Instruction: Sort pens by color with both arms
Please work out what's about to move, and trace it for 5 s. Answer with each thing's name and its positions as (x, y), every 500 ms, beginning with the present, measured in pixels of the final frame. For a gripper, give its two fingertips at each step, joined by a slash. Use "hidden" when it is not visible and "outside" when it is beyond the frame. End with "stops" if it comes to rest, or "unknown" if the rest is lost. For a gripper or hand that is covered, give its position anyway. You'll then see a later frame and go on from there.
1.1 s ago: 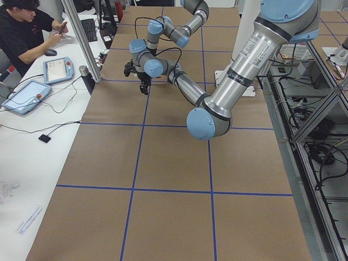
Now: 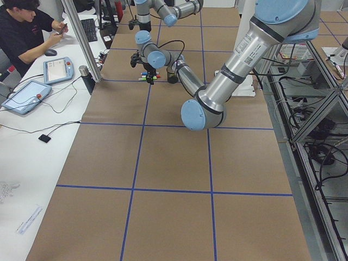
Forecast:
yellow marker pen: (172, 73) (172, 73) (172, 73) hidden hidden hidden (172, 68) (163, 65) (154, 63) (142, 71) (142, 72)
robot's left gripper: (154, 83)/(157, 75) (166, 75)/(170, 67) (174, 73)/(178, 67) (175, 74)/(178, 68) (176, 73)/(178, 69) (177, 72)/(178, 71) (177, 67)/(178, 65) (173, 60)/(174, 58) (160, 61)/(160, 59) (149, 70)/(149, 68) (152, 73)/(152, 71)
robot's right gripper: (147, 49)/(149, 43) (144, 39)/(147, 34) stops

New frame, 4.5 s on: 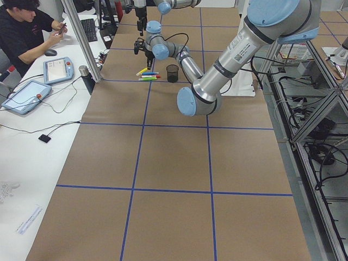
yellow marker pen: (142, 71) (142, 72) (142, 73) (143, 75) (144, 78) (145, 82) hidden hidden hidden (145, 82) (145, 82)
robot's left gripper: (149, 70)/(149, 68) (152, 73)/(152, 71) (152, 72)/(151, 70) (148, 72)/(148, 70) (147, 76)/(147, 73) (148, 76)/(149, 70) (139, 76)/(142, 66) (124, 91)/(129, 79) (114, 118)/(123, 105) (117, 146)/(128, 131) (116, 170)/(128, 153)
robot's right gripper: (142, 37)/(145, 32) (142, 37)/(146, 32) (142, 37)/(146, 32) (143, 37)/(146, 32) (142, 37)/(145, 32) (142, 37)/(145, 32) (141, 37)/(143, 32) (139, 33)/(140, 28) (141, 19)/(142, 15) (153, 11)/(152, 7) (161, 9)/(160, 6)

